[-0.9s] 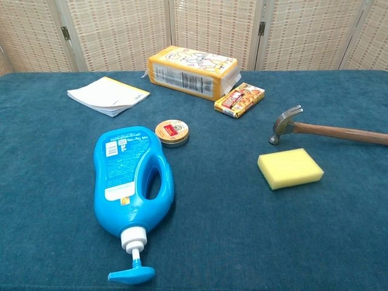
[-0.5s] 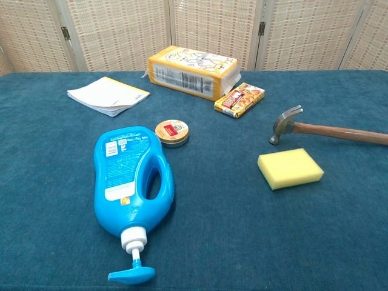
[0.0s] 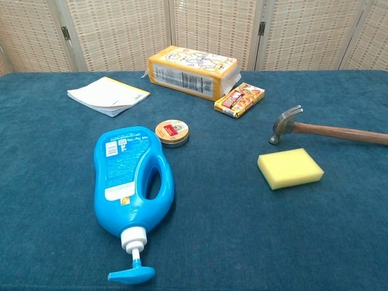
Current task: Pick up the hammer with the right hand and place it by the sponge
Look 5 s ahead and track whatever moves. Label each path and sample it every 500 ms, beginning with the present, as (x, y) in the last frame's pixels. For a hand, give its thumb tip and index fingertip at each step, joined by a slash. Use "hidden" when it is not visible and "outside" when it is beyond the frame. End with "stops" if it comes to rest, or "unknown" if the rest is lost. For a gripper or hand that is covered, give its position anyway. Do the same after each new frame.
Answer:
claw hammer with wooden handle: (331, 131) (331, 131) (331, 131) (331, 131) (331, 131) (331, 132) (331, 128) (330, 115) (340, 97) (348, 106) (335, 123)
five-fingered robot hand: outside (363, 122)/(335, 89) (341, 126)/(318, 97) (317, 133)/(301, 114) (308, 136)/(298, 124) (307, 136)/(299, 127) (309, 133)/(300, 126) (311, 121)/(301, 114) (325, 103)/(312, 93) (339, 114)/(322, 105) (332, 131)/(314, 123)

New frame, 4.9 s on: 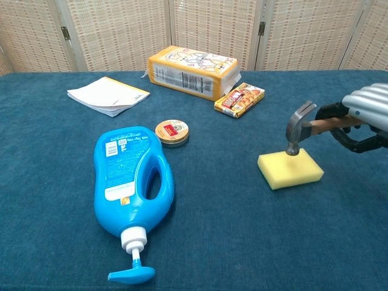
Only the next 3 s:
claw hammer with wooden handle: (337, 122) (326, 123) (324, 134) (322, 115) (304, 121) (293, 141) (292, 150)
five-fingered robot hand: (334, 131)/(316, 122) (322, 131)/(305, 123) (324, 141)/(307, 133) (313, 121)/(298, 113) (283, 116)/(267, 99) (319, 111)/(298, 83) (387, 94)/(361, 61)

